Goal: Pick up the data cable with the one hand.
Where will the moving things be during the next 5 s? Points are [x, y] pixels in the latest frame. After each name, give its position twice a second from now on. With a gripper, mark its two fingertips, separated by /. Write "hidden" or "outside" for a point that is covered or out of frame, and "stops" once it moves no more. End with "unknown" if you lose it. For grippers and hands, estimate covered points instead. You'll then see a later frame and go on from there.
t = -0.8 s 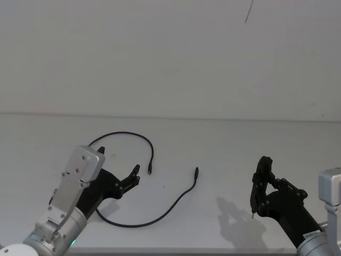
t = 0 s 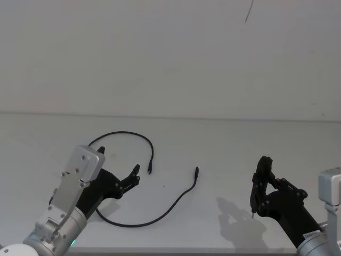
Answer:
robot's left gripper: [105, 147]/[138, 166] [115, 148]/[147, 168] [139, 162]/[168, 182] [155, 170]/[181, 192] [163, 171]/[188, 193] [170, 181]/[195, 202] [168, 182]/[194, 200] [171, 186]/[194, 199] [179, 192]/[189, 197] [182, 195]/[184, 196] [175, 188]/[177, 189]

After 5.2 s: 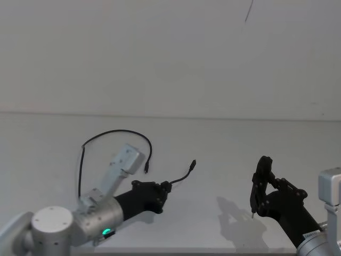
black data cable: [129, 173] [121, 171] [123, 174] [126, 177] [129, 178] stops
black electric screwdriver: [259, 184] [259, 184] [259, 184] [259, 184] [259, 184] [258, 166] [257, 150] [252, 146] [246, 148] [240, 151] [238, 152]
robot's left gripper: [169, 184]/[171, 186] [153, 186]/[154, 188] [145, 195]/[146, 197] [150, 202]/[151, 204] [155, 202]/[156, 204] stops
robot's right gripper: [257, 177]/[267, 174] [257, 177]/[267, 174] [257, 177]/[267, 174] [257, 177]/[267, 174] [257, 177]/[267, 174] [254, 162]/[264, 159] [256, 139]/[265, 137] [252, 138]/[260, 136] [242, 140]/[250, 139] [237, 142]/[244, 141] [239, 145]/[246, 144]

